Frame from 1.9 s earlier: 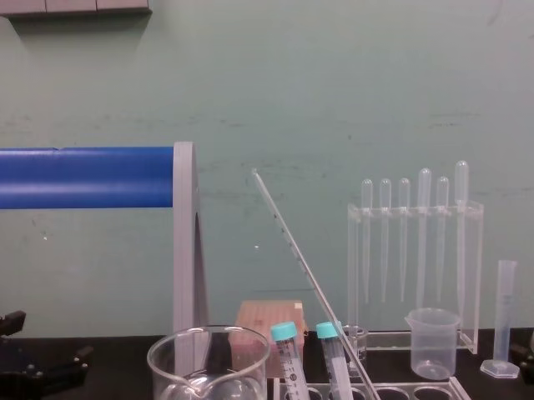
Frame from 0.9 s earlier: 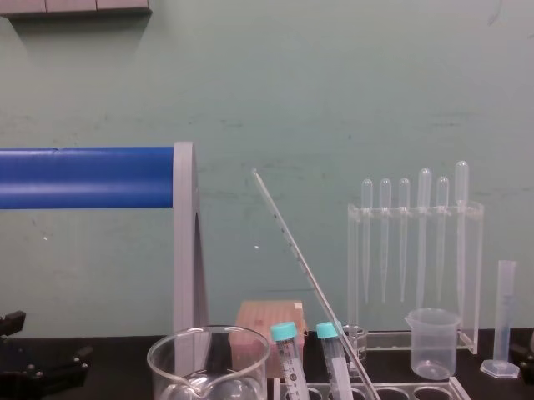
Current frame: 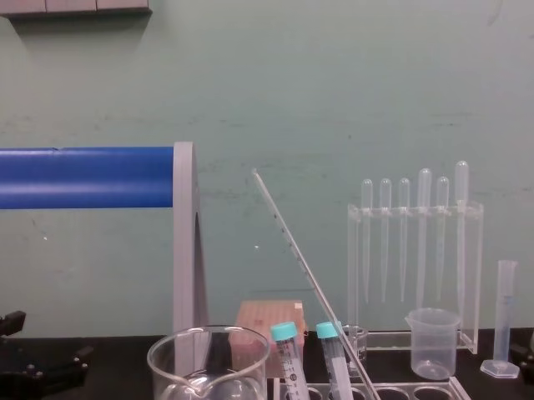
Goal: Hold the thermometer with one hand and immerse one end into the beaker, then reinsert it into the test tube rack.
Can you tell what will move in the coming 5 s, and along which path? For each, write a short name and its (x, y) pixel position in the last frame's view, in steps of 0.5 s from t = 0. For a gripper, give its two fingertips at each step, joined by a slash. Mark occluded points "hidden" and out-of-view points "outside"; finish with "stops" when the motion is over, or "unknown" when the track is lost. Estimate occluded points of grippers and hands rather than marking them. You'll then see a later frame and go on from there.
glass thermometer with red bulb: (332, 313) (332, 313) (332, 313) (332, 313) (332, 313) (332, 313) (332, 313) (334, 312) (347, 221) (361, 130) (351, 56)
right black gripper: (514, 352)/(532, 341) (513, 356)/(532, 342) (453, 301)/(503, 279) (329, 259)/(372, 238) (264, 249)/(306, 229) (254, 254)/(297, 233) (259, 251)/(293, 235) (273, 245)/(283, 239) (300, 157)/(309, 154) (326, 70)/(335, 68) (327, 0)/(335, 0)

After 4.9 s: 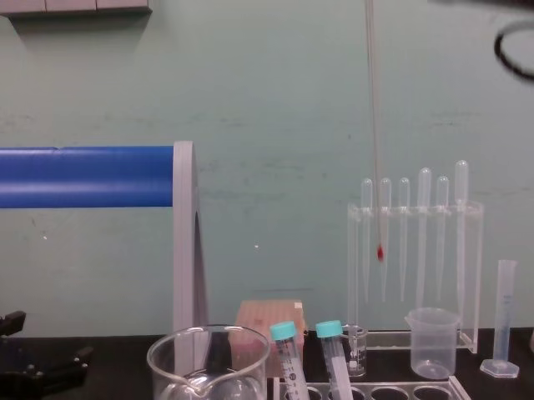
glass thermometer with red bulb: (371, 57) (268, 51) (195, 101) (182, 218) (190, 272) (192, 278) (193, 275) (194, 275) (193, 278) stops
right black gripper: (348, 0)/(355, 0) (245, 0)/(253, 0) (166, 31)/(175, 31) (143, 121)/(151, 120) (148, 180)/(156, 178) (150, 187)/(159, 185) (151, 183)/(160, 181) (153, 183)/(161, 181) (152, 187)/(160, 184) stops

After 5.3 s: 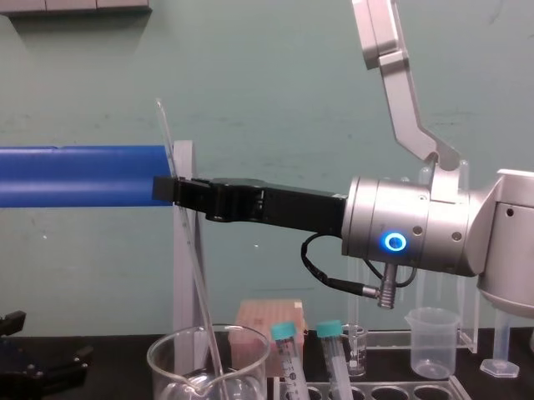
glass thermometer with red bulb: (199, 279) (202, 268) (204, 266) (202, 268) (201, 272) (200, 273) (199, 272) (236, 52) (344, 102) (366, 187) (364, 235)
right black gripper: (156, 188)/(164, 186) (160, 176)/(169, 173) (164, 172)/(173, 170) (161, 175)/(169, 173) (160, 178)/(169, 177) (159, 181)/(167, 179) (158, 179)/(166, 177) (210, 30)/(218, 30) (316, 21)/(323, 23) (333, 88)/(340, 88) (324, 143)/(331, 141)

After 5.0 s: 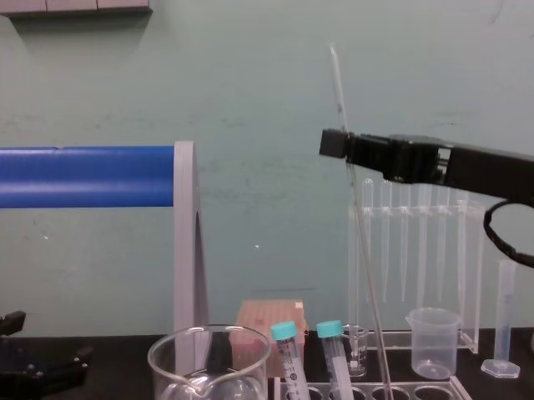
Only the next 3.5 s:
glass thermometer with red bulb: (364, 235) (360, 285) (358, 294) (353, 299) (331, 313) stops
right black gripper: (324, 143)/(331, 141) (319, 202)/(325, 198) (313, 215)/(321, 210) (308, 217)/(318, 211) (309, 207)/(338, 195) (387, 188)/(421, 179) (486, 303)/(480, 290) (486, 303)/(480, 291)

